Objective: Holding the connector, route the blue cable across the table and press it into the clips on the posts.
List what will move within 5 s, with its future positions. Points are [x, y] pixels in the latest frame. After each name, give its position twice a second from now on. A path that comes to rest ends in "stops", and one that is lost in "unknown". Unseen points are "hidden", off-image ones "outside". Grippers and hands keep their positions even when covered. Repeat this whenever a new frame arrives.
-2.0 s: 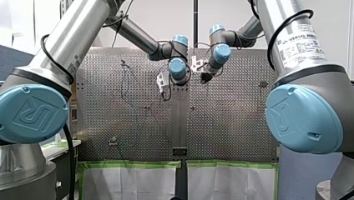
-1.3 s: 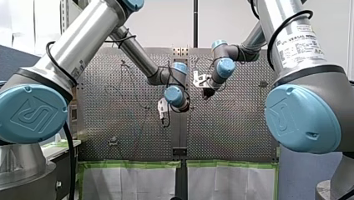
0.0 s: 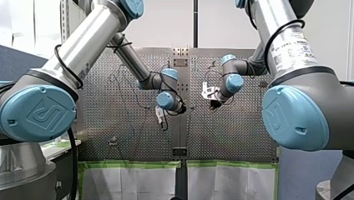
blue cable with connector: [145, 106] [145, 106] [146, 106] [146, 105] [147, 105] [148, 104] [149, 102] stops
robot's left gripper: [184, 107] [187, 114] [181, 105] [182, 105] [182, 111] [188, 105] [200, 99] [207, 110] [211, 115] [210, 106] [208, 108]
robot's right gripper: [212, 105] [214, 105] [218, 106] [220, 105] [221, 105] [225, 105] stops

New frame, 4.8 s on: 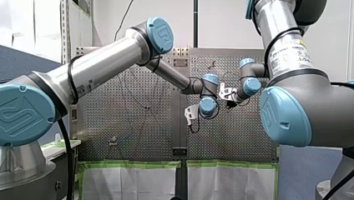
robot's left gripper: [208, 111] [208, 107] [209, 108] [207, 102] [208, 80] [212, 73] [212, 69] [206, 66] [201, 66] [203, 71] [204, 74]
robot's right gripper: [228, 105] [227, 105] [227, 105] [227, 98] [227, 78] [229, 66] [226, 60] stops

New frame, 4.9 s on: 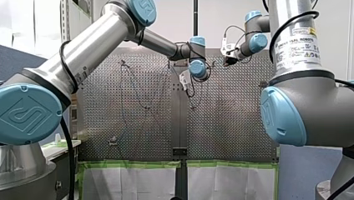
robot's left gripper: [204, 74] [205, 71] [206, 60] [196, 51] [192, 43] [189, 52] [188, 61] [186, 70] [181, 78] [177, 86] [171, 92]

